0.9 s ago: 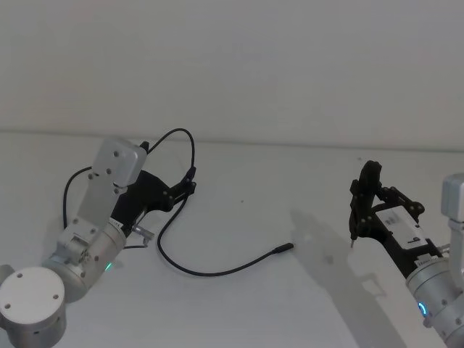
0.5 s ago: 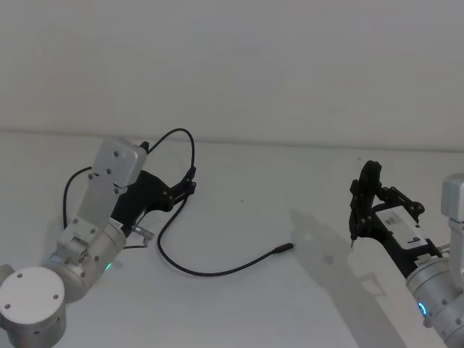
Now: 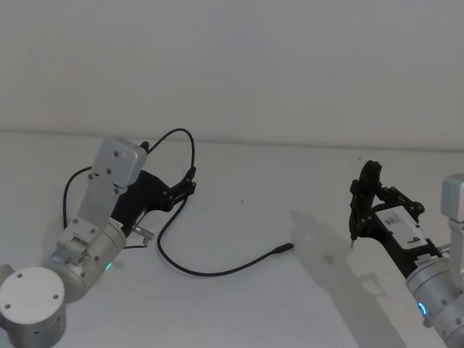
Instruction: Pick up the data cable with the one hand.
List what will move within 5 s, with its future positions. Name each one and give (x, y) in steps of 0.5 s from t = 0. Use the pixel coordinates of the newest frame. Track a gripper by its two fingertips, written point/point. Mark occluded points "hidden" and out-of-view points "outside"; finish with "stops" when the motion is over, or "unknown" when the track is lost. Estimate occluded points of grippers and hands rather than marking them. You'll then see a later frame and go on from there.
robot's left gripper: (147, 145)/(191, 170) (147, 145)/(191, 170) (147, 145)/(191, 170) (147, 146)/(192, 171) (159, 152)/(199, 183) (175, 168)/(205, 209) (186, 194)/(207, 238) (196, 209)/(215, 254) (210, 221)/(230, 265) (219, 229)/(241, 272) (224, 233)/(246, 275)

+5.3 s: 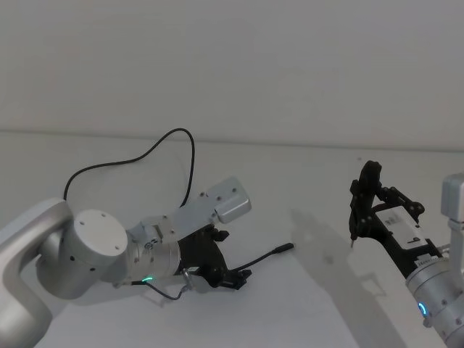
black data cable: (174, 204) (173, 203) (171, 202) (170, 201) (174, 198) (178, 196) stops
black voltage tester pen: (363, 199) (363, 198) (364, 197) (364, 196) (363, 182) (362, 169) (356, 158) (349, 149) (340, 146) stops
robot's left gripper: (225, 236)/(246, 274) (231, 245)/(243, 266) (234, 253)/(237, 257) (235, 253)/(237, 256) (243, 236)/(245, 239) (247, 227)/(249, 230) stops
robot's right gripper: (356, 180)/(370, 177) (356, 180)/(370, 177) (356, 180)/(370, 177) (357, 177)/(371, 173) (354, 160)/(368, 157) (355, 147)/(368, 143) (355, 134)/(369, 131) (341, 127)/(354, 123) (332, 125)/(345, 121) stops

